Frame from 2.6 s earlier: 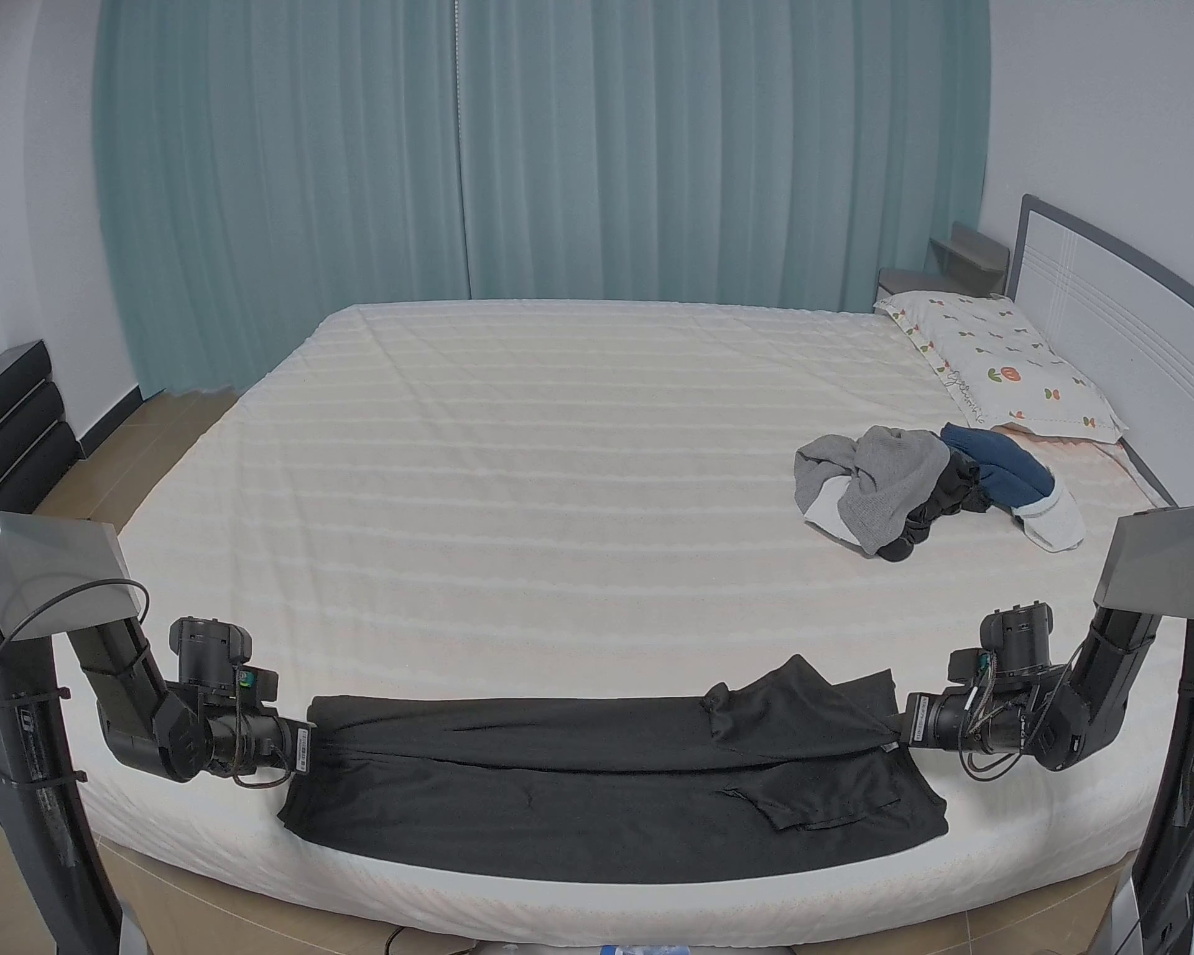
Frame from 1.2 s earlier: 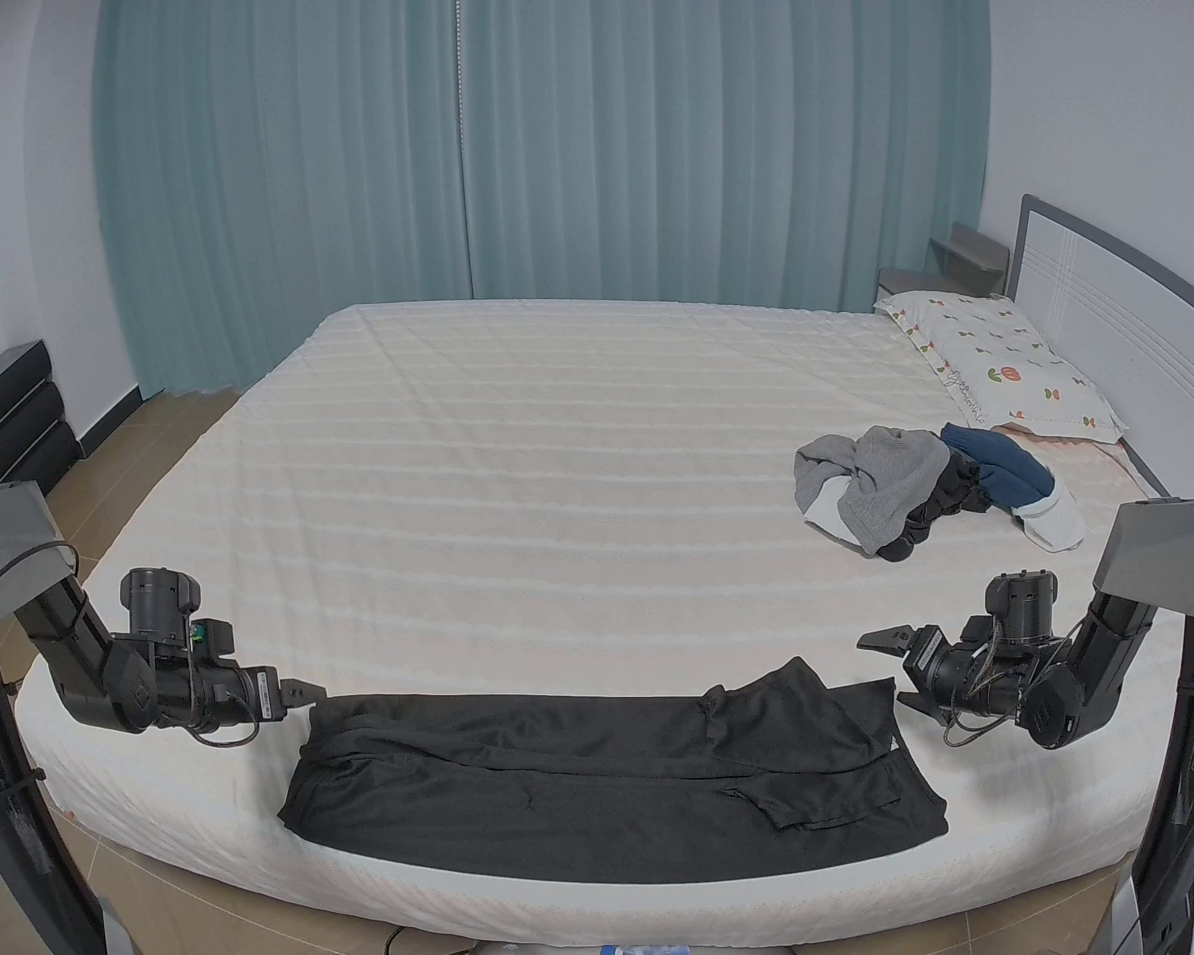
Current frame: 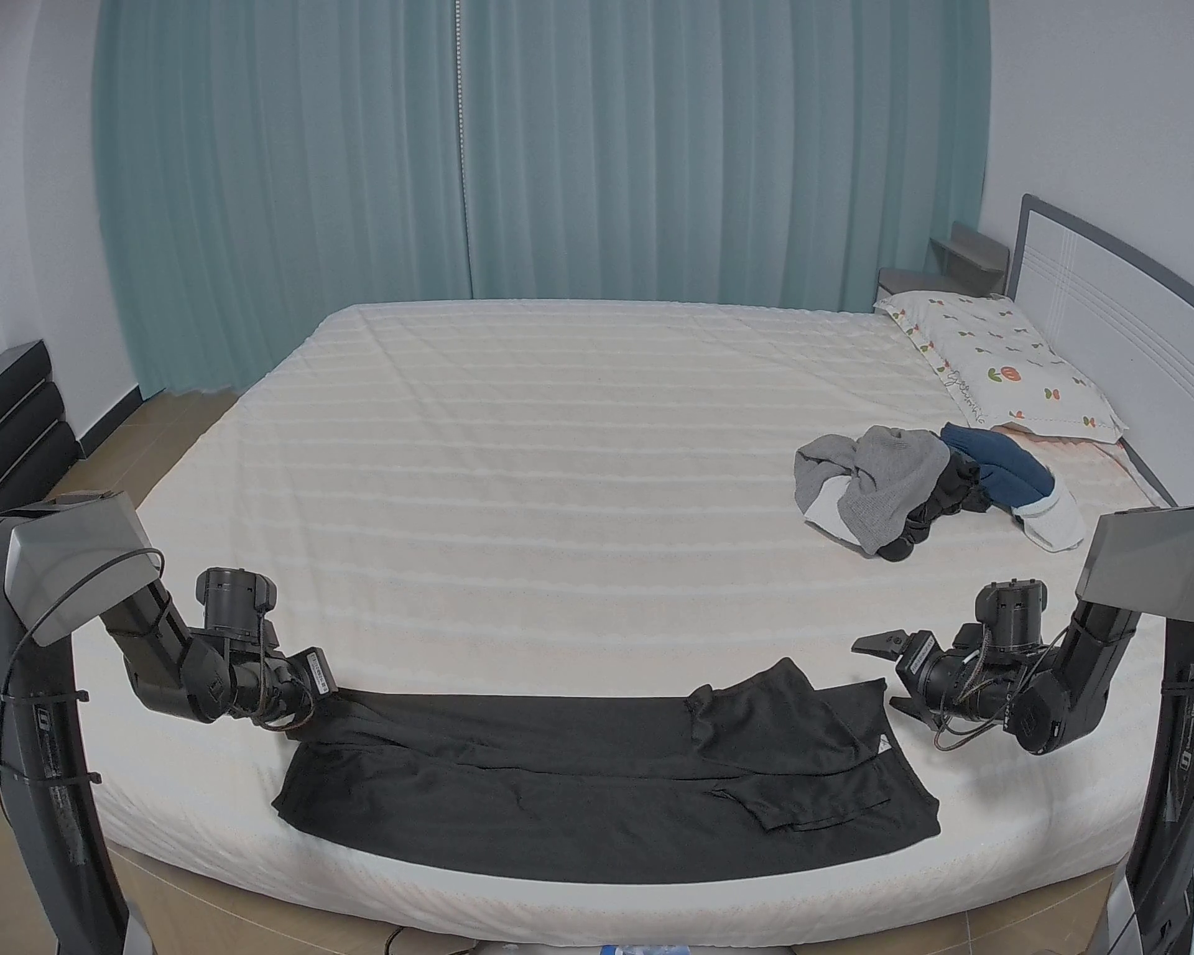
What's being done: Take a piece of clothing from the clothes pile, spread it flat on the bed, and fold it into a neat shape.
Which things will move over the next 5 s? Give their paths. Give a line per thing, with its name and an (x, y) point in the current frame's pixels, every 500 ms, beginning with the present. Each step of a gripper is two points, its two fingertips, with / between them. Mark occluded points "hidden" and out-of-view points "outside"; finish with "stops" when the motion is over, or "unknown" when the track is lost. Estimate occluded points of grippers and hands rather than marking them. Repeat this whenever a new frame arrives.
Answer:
robot's left gripper: (320, 690)/(325, 688) (329, 690)/(334, 688) (331, 700)/(348, 690) (305, 717)/(363, 678) (307, 714)/(358, 669) (306, 716)/(357, 671) (306, 716)/(357, 671) (305, 717)/(357, 673) (305, 718)/(357, 674) (292, 723)/(349, 684) (297, 729)/(347, 699)
robot's right gripper: (859, 638)/(894, 692) (853, 633)/(889, 686) (864, 670)/(867, 673) (861, 627)/(898, 676) (830, 649)/(872, 685) (802, 674)/(848, 701) (822, 709)/(824, 711) (849, 720)/(852, 721) (856, 733)/(859, 734) (844, 702)/(890, 724) (850, 686)/(893, 712)

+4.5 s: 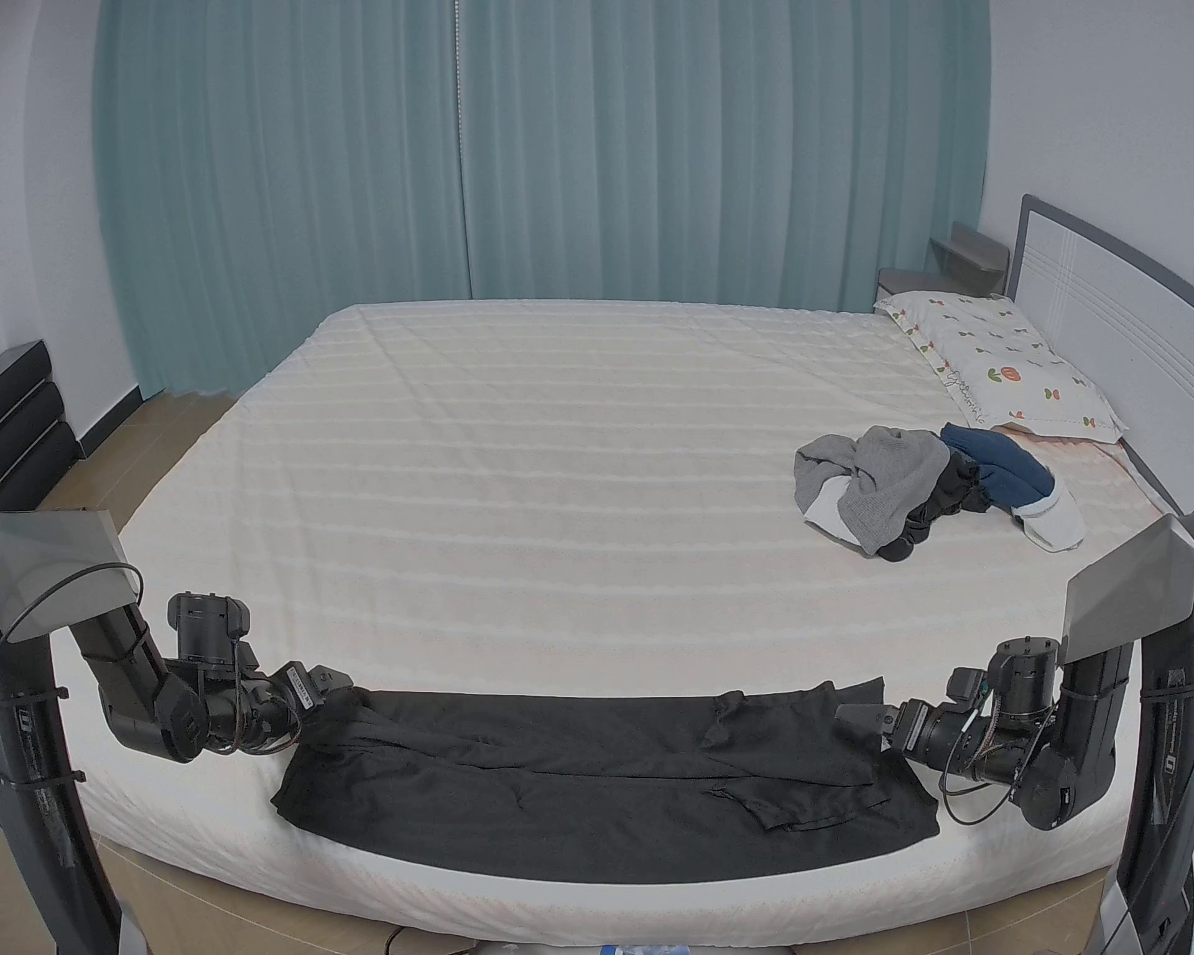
black T-shirt: (612, 780) (612, 780) (612, 780) (612, 780) (612, 780) (612, 780) (612, 780) (607, 779) (603, 778) (603, 765) (602, 740)
robot's left gripper: (292, 723)/(349, 684) (297, 729)/(347, 699) (306, 689)/(310, 688) (297, 680)/(301, 678) (283, 728)/(319, 721) (270, 703)/(332, 672) (320, 691)/(350, 674) (316, 680)/(320, 677) (296, 687)/(327, 664) (278, 678)/(331, 635) (286, 691)/(336, 644)
robot's right gripper: (844, 702)/(890, 724) (850, 686)/(893, 712) (850, 684)/(894, 710) (850, 684)/(893, 710) (850, 685)/(893, 711) (851, 679)/(894, 706) (851, 676)/(893, 704) (851, 677)/(893, 705) (851, 676)/(893, 704) (863, 645)/(904, 680) (914, 646)/(937, 704)

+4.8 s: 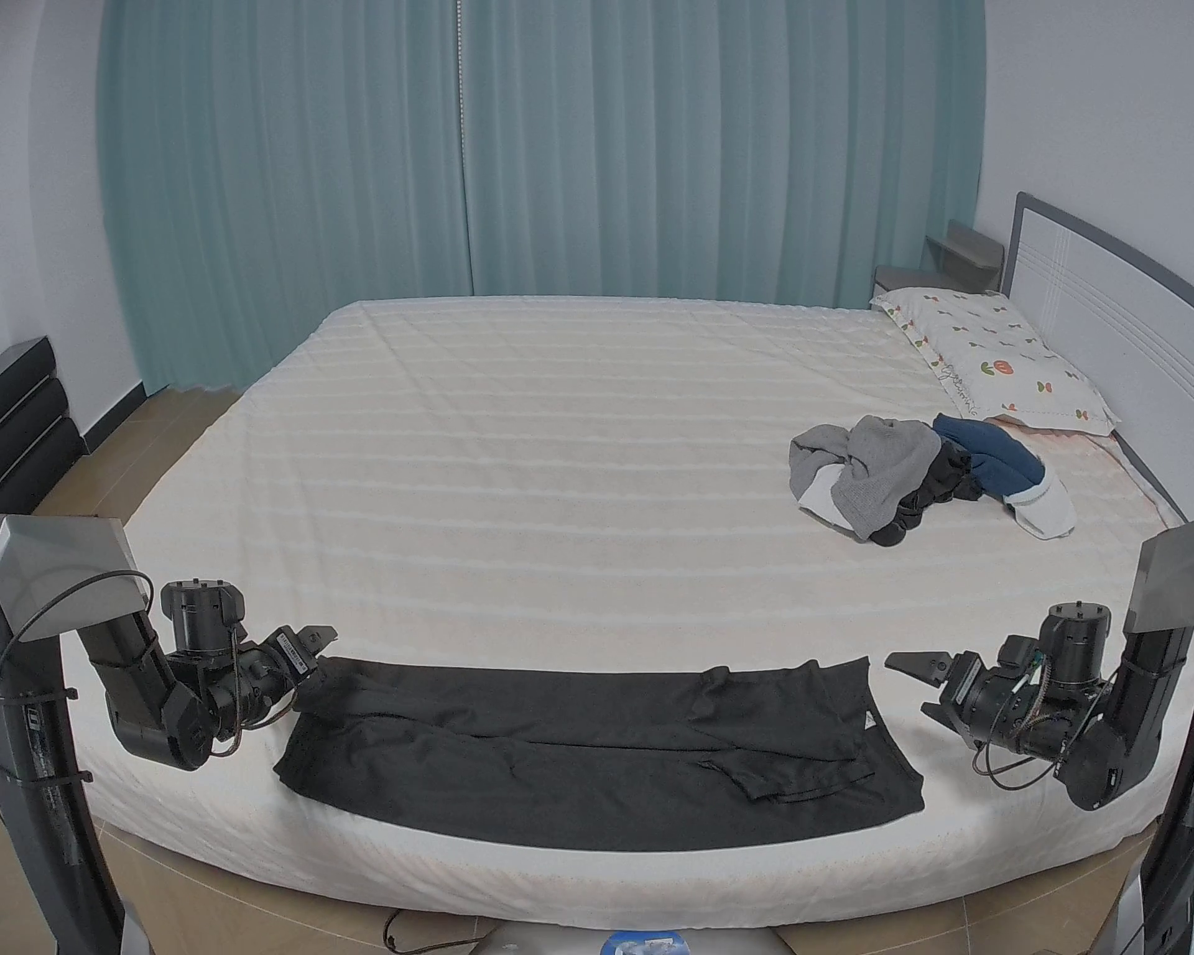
black T-shirt: (603, 752) (601, 722) stops
robot's left gripper: (279, 678)/(331, 634) (292, 717)/(340, 668) (292, 754)/(346, 713) (293, 752)/(339, 718) (288, 744)/(292, 743) (280, 750)/(293, 745) (229, 718)/(288, 680) (257, 657)/(306, 607) (308, 651)/(358, 618) (328, 649)/(336, 644) (308, 645)/(311, 644)
robot's right gripper: (893, 652)/(927, 698) (913, 664)/(933, 726) (912, 681)/(932, 742) (909, 685)/(930, 746) (908, 686)/(930, 747) (908, 687)/(930, 748) (907, 687)/(929, 748) (901, 691)/(924, 751) stops

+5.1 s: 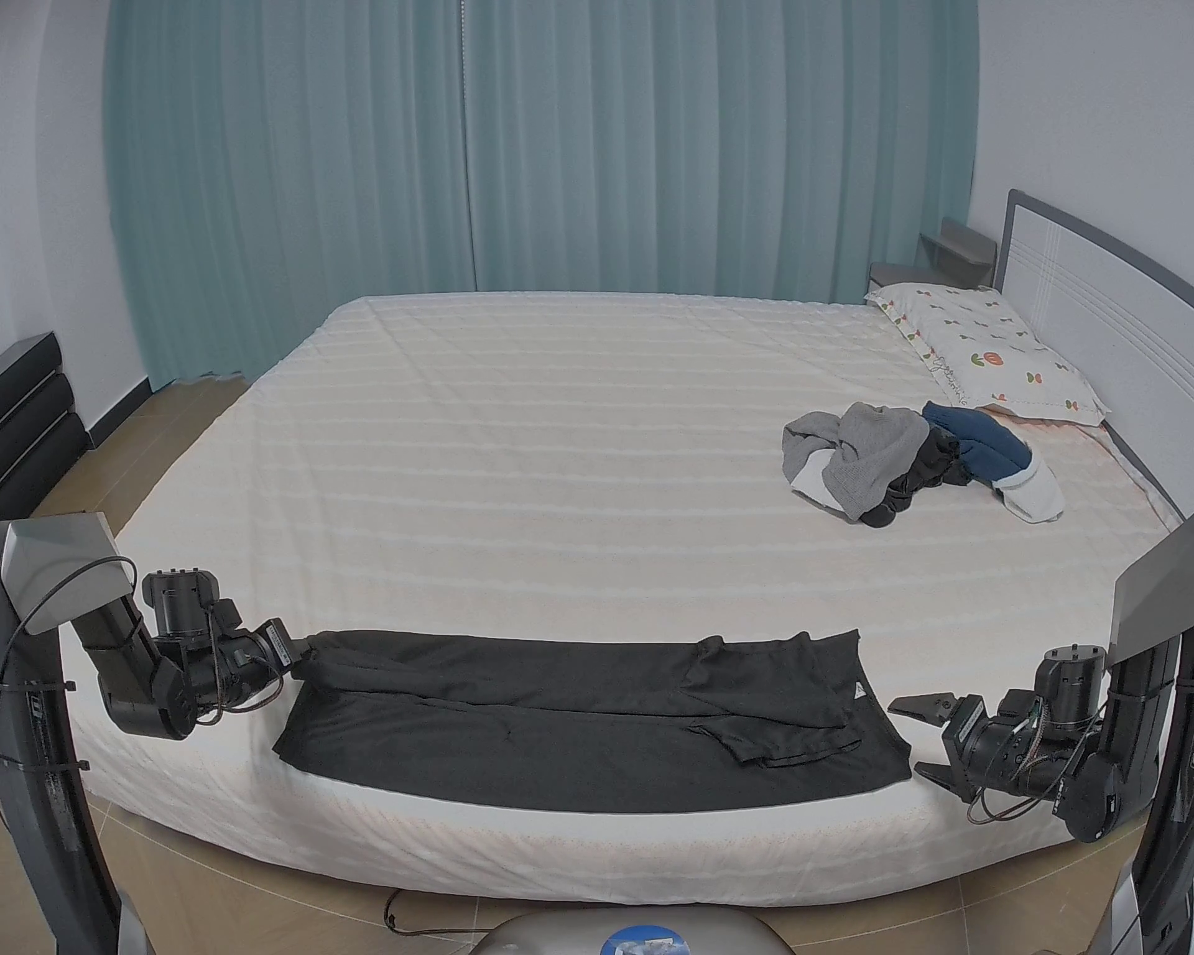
black T-shirt: (597, 722) (597, 722) (597, 722) (597, 722) (597, 722) (597, 722) (597, 711) (597, 699) (594, 690) (574, 690) (535, 691)
robot's left gripper: (305, 648)/(307, 646) (300, 651)/(309, 645) (280, 656)/(328, 621) (296, 665)/(351, 639) (305, 676)/(368, 659) (312, 682)/(366, 670) (336, 674)/(340, 673) (336, 667)/(340, 666) (342, 646)/(346, 644) (350, 633)/(355, 631) (375, 611)/(380, 609)

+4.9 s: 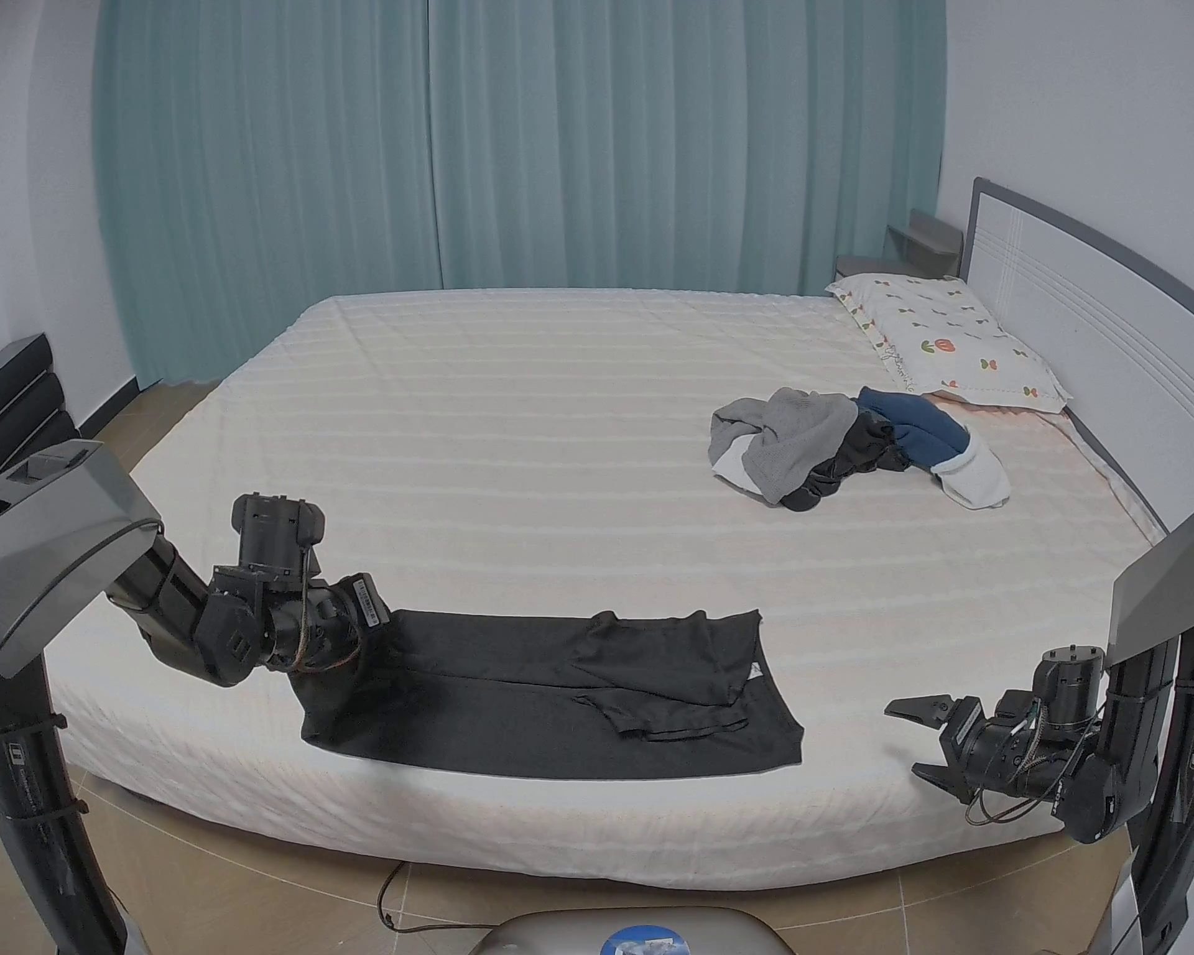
black T-shirt: (543, 690) (502, 692) (454, 697) (437, 701) (435, 702) (435, 703) (451, 701) (509, 702) (577, 705) (621, 710) (658, 716)
robot's left gripper: (368, 615)/(373, 613) (420, 596)/(425, 594) (491, 610)/(497, 609) (492, 639)/(534, 625) (448, 662)/(532, 626) (388, 676)/(449, 607) (354, 676)/(395, 595) (346, 670)/(383, 594) (349, 686)/(386, 615) stops
robot's right gripper: (893, 700)/(918, 758) (894, 700)/(918, 758) (893, 700)/(918, 758) (893, 701)/(918, 758) (893, 701)/(918, 759) (888, 705)/(917, 758) (832, 707)/(881, 744) (768, 668)/(826, 701) (724, 675)/(791, 703) (702, 660)/(775, 683) (763, 703)/(769, 704)

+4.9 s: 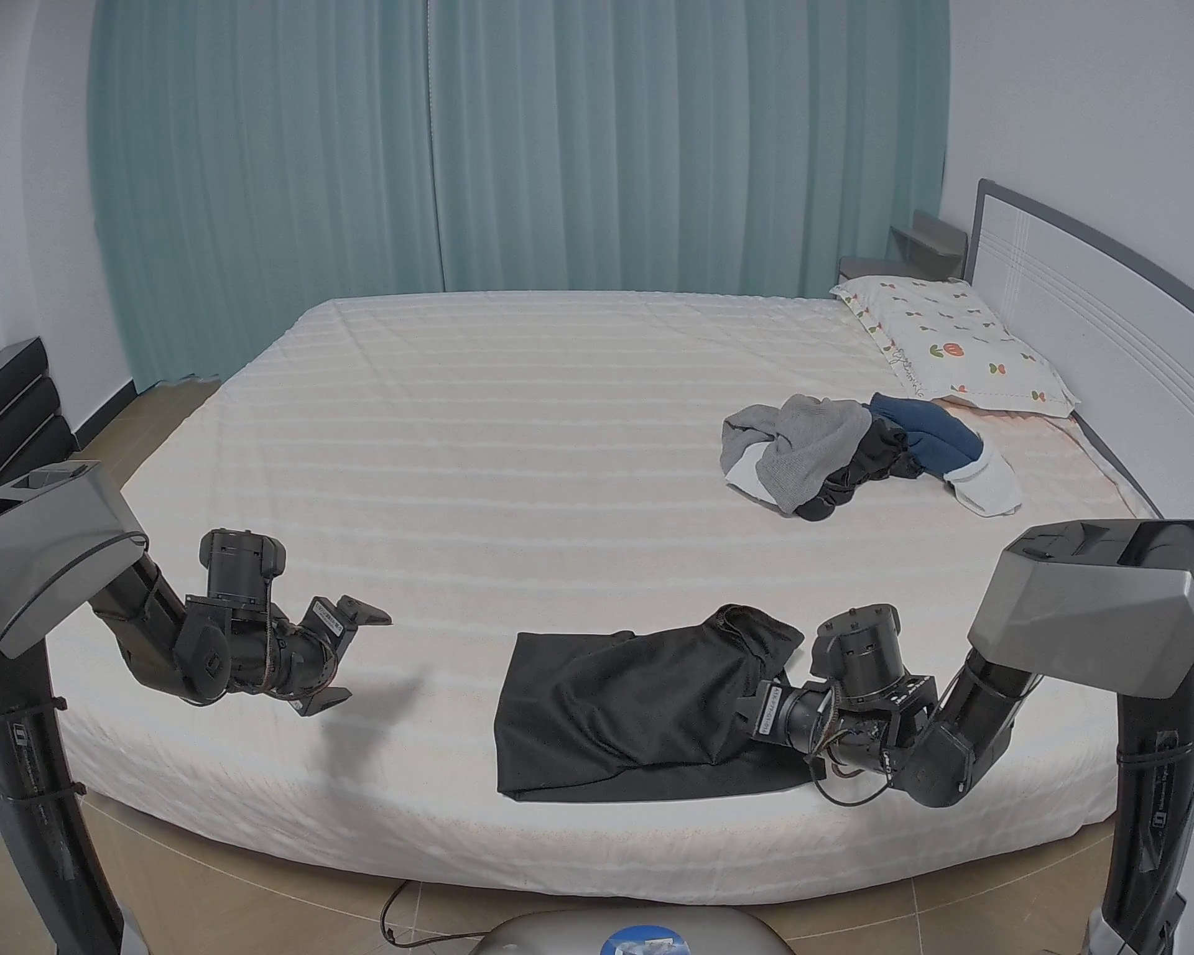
black T-shirt: (657, 714) (662, 724) (667, 733) (670, 744) (670, 755) (672, 754) (671, 750) (670, 733) (670, 724) (663, 724) (652, 724)
robot's right gripper: (741, 692)/(765, 698) (804, 725)/(809, 726) (782, 686)/(852, 703) (760, 611)/(817, 650) (798, 646)/(801, 648) (811, 643)/(819, 649) (790, 648)/(845, 683) (779, 710)/(838, 726) (812, 751)/(815, 751) (813, 750)/(840, 751) (793, 692)/(850, 718)

